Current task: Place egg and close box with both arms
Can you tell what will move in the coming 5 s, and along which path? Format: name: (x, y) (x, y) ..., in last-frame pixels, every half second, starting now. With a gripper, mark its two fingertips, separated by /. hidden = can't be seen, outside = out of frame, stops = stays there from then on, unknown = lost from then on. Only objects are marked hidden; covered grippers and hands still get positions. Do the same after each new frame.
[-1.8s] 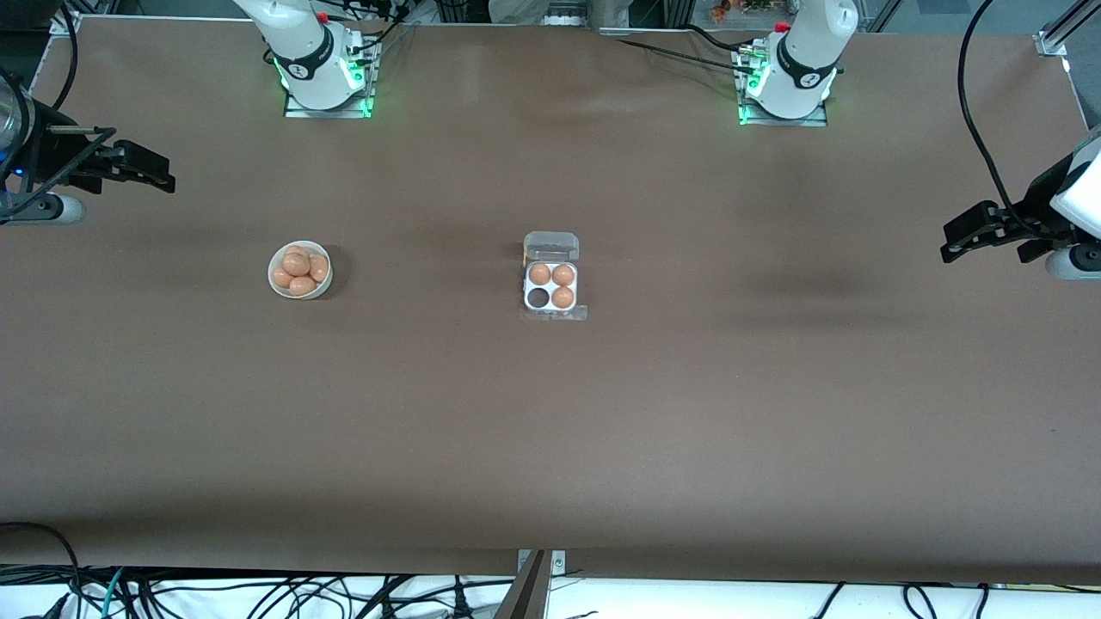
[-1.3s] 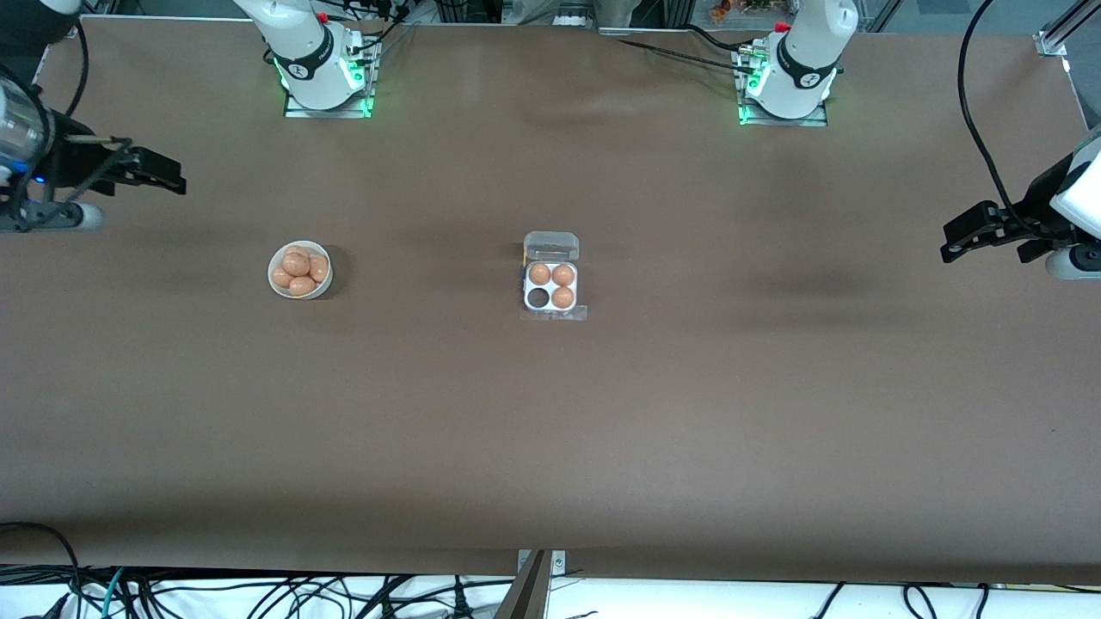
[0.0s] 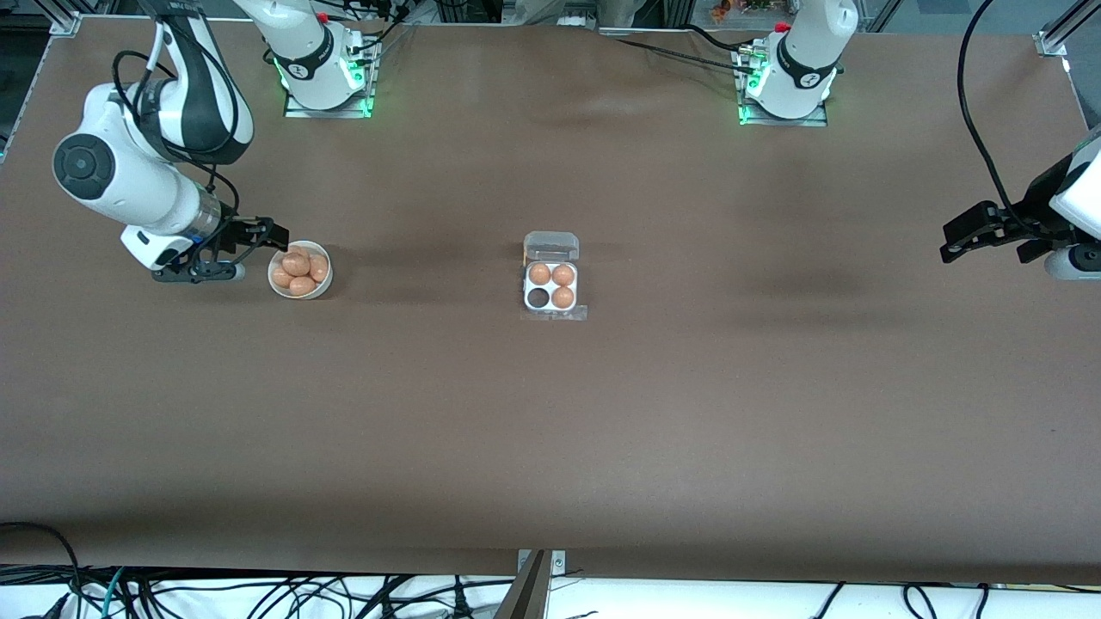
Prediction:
brown egg: (296, 263) (296, 263) (296, 263) (296, 263) (296, 265) (276, 264) (210, 241) (188, 230) (283, 256) (417, 286) (483, 297)
robot's right gripper: (233, 248)/(282, 247) (254, 259)/(300, 257) (270, 264)/(314, 263) (272, 264)/(315, 263) (285, 266)/(307, 265) (279, 268)/(301, 267) (198, 241)/(225, 241) (138, 210)/(170, 210) (272, 248)/(302, 251) (415, 284)/(442, 288) (486, 296)/(510, 299)

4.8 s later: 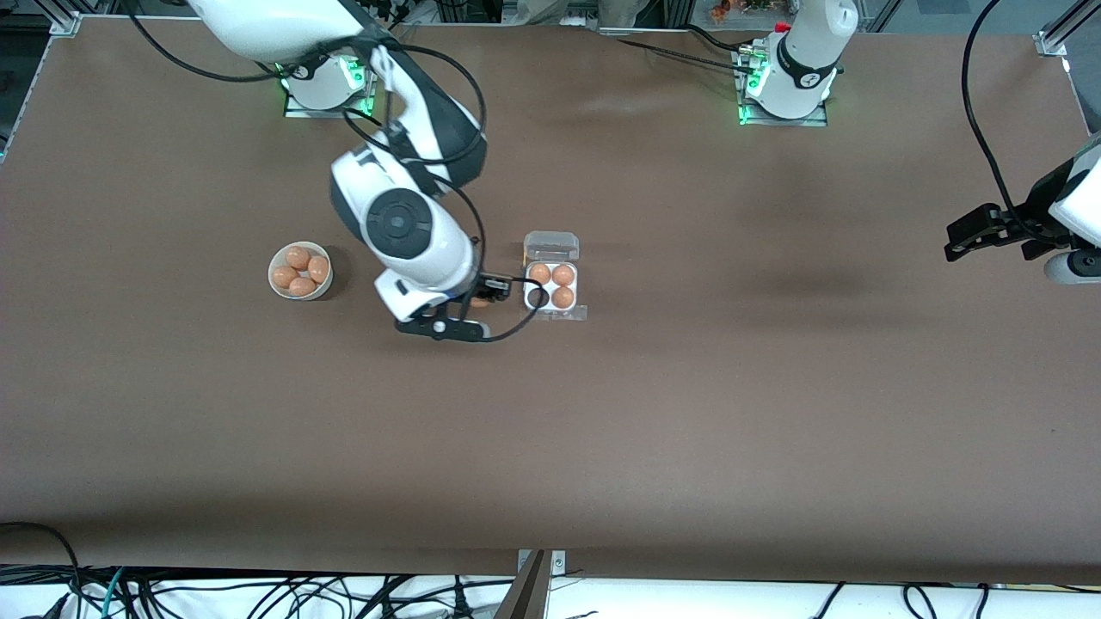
brown egg: (483, 297) hidden (535, 297) stops
robot's left gripper: (951, 253)/(1023, 251) (951, 253)/(1023, 251) (951, 253)/(1022, 251) (949, 253)/(1021, 251) (906, 248)/(978, 251) (779, 222)/(845, 229) (660, 200)/(696, 200) (592, 192)/(593, 192) (567, 202)/(568, 202) (558, 217)/(558, 217) (553, 240)/(554, 240)
robot's right gripper: (465, 293)/(490, 297) (508, 295)/(531, 298) (524, 289)/(547, 292) (528, 289)/(550, 293) (516, 287)/(561, 294) (493, 285)/(540, 295) (378, 274)/(433, 283) (230, 248)/(291, 252) (90, 212)/(153, 217) (93, 214)/(156, 217) (102, 216)/(163, 218)

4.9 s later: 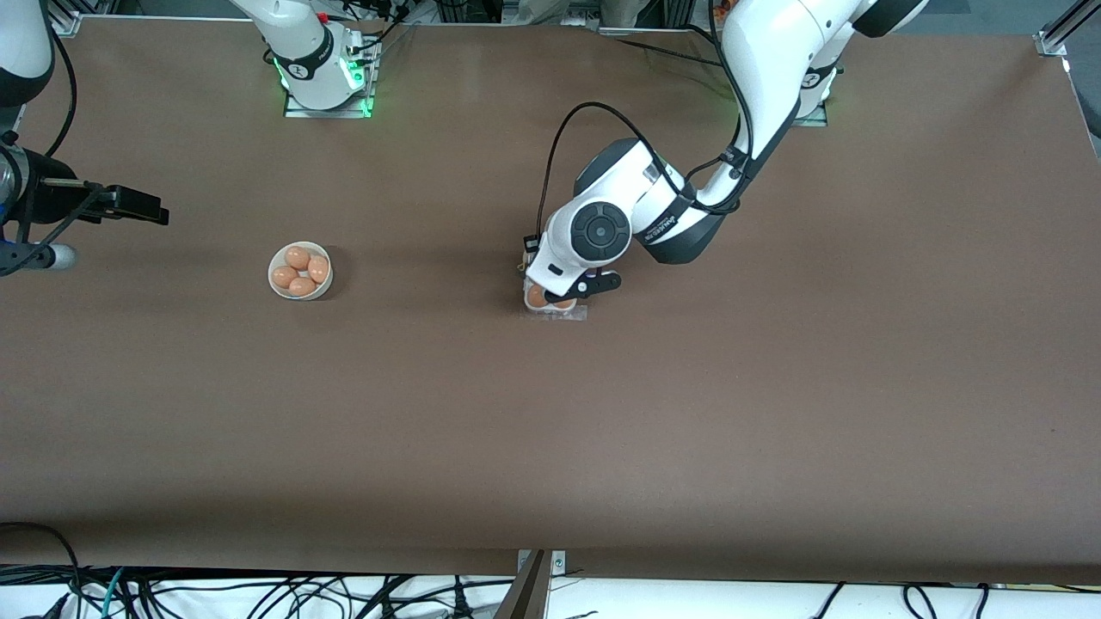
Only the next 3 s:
robot's left gripper: (553, 238)/(554, 238) (569, 263)/(579, 261) (678, 316)/(727, 309) (764, 353)/(826, 346) (860, 364)/(929, 364) (953, 309)/(1021, 308) (934, 267)/(1006, 268)
robot's right gripper: (103, 217)/(164, 218) (100, 212)/(162, 212) (94, 201)/(159, 200) (86, 201)/(152, 200) stops

